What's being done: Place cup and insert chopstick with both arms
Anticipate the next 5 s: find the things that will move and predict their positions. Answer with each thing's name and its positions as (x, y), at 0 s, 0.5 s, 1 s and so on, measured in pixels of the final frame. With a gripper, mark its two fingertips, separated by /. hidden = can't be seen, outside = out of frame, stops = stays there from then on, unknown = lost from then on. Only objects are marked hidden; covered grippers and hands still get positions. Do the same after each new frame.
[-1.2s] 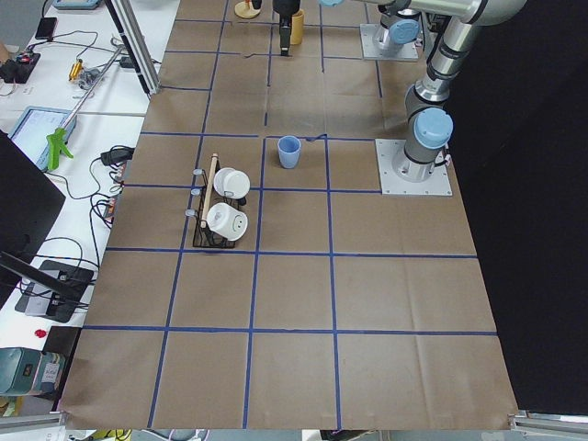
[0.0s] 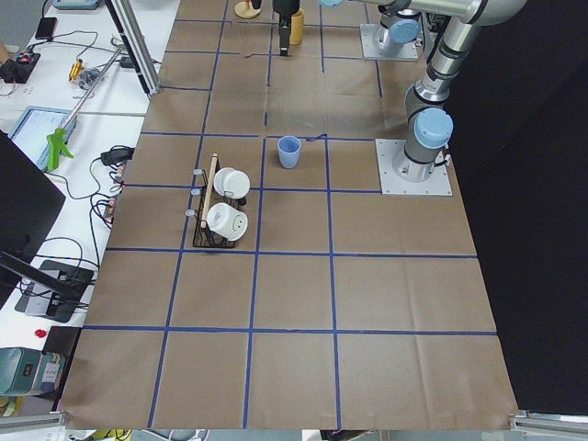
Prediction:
light blue cup: (288, 152) (288, 152) (288, 152) (287, 150) (285, 146) (282, 143) (278, 124) (273, 103) (268, 83) stops
right gripper: (285, 56)/(285, 51) (284, 90)/(284, 84) (284, 123)/(284, 116) (283, 135)/(283, 129) (282, 133)/(282, 128) (281, 130)/(281, 127) (277, 112)/(277, 109) (272, 91)/(272, 88) (267, 71)/(267, 69) (268, 69)/(268, 65) (271, 61)/(271, 56)

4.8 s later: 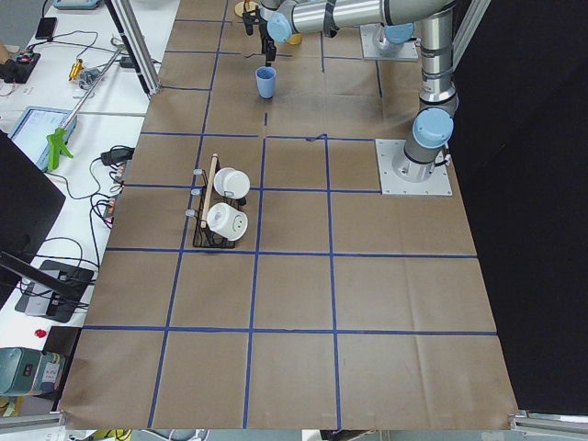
pink chopstick: hidden hidden hidden (254, 39) (254, 47) (255, 57) (255, 62) (255, 66) stops
right gripper: (268, 67)/(268, 62) (275, 59)/(275, 54) (281, 58)/(281, 53) stops
left gripper: outside outside outside (238, 17)/(239, 16) (239, 28)/(240, 26) (240, 40)/(241, 38) outside outside outside outside outside

